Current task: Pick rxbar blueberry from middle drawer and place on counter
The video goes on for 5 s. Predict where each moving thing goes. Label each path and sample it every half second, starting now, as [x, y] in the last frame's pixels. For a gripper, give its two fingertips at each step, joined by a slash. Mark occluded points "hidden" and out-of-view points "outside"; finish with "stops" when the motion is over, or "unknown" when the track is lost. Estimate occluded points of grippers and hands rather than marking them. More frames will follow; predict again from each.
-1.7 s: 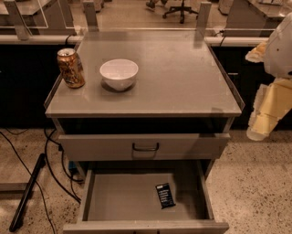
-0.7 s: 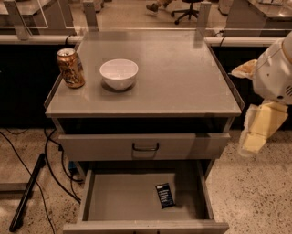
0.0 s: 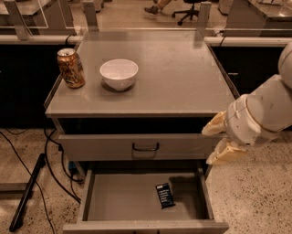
robot gripper with yellow fingers: [203, 132]/[208, 162] [196, 156]/[199, 167] [189, 170]/[190, 176] [181, 180]/[183, 186] [174, 191]/[175, 196] [174, 187]/[175, 192] [175, 184]/[176, 188] [176, 177]/[177, 181] [178, 174]/[179, 178] [178, 177]/[179, 181] [175, 185]/[176, 189]

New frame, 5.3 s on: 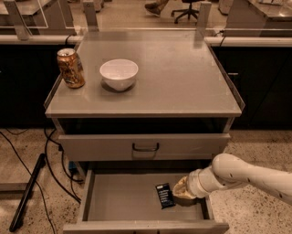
robot gripper with yellow fingers: [173, 191]/[174, 195] [173, 191]/[174, 195] [173, 192]/[173, 196] [171, 192]/[172, 196] [169, 191]/[171, 198] [168, 189]/[170, 201] [167, 188]/[169, 204] [166, 185]/[168, 207] [165, 185]/[166, 207] [162, 184]/[164, 209] [161, 182]/[163, 212]

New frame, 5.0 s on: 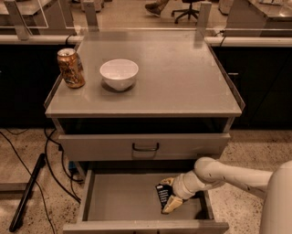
blue rxbar snack bar: [165, 196] [165, 196] [165, 196] [165, 196] [165, 196] [166, 198] [167, 197] [169, 196] [170, 194] [170, 194] [172, 193]
robot gripper with yellow fingers: [161, 182]/[163, 212] [160, 182]/[163, 213] [160, 183]/[163, 213] [160, 184]/[163, 213] [159, 184]/[162, 212] [159, 187]/[162, 211] [160, 189]/[162, 210] [161, 188]/[163, 210] [162, 186]/[164, 207] [162, 186]/[163, 207] [164, 184]/[165, 207]

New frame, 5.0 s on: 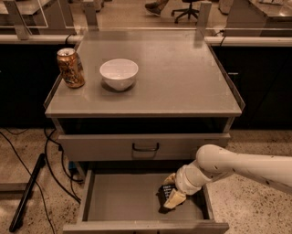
blue rxbar snack bar: [172, 193] [178, 176] [185, 143] [186, 139] [187, 125] [187, 108] [181, 96] [172, 94] [165, 95] [165, 96] [164, 98]
robot gripper with yellow fingers: [164, 184]/[165, 207] [169, 166]/[170, 191] [175, 131]/[177, 159] [176, 125]/[177, 154] [177, 110]/[177, 139] [178, 93]/[176, 120] [173, 82]/[170, 107] [165, 80]/[161, 104] [159, 81]/[155, 104] [158, 83]/[155, 105] [158, 85]/[154, 107]

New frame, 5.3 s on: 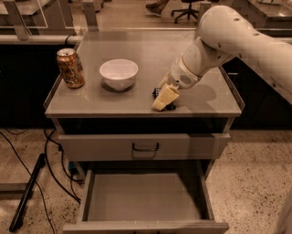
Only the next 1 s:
robot gripper with yellow fingers: [158, 86]/[154, 108] [161, 83]/[154, 110] [166, 75]/[156, 115]

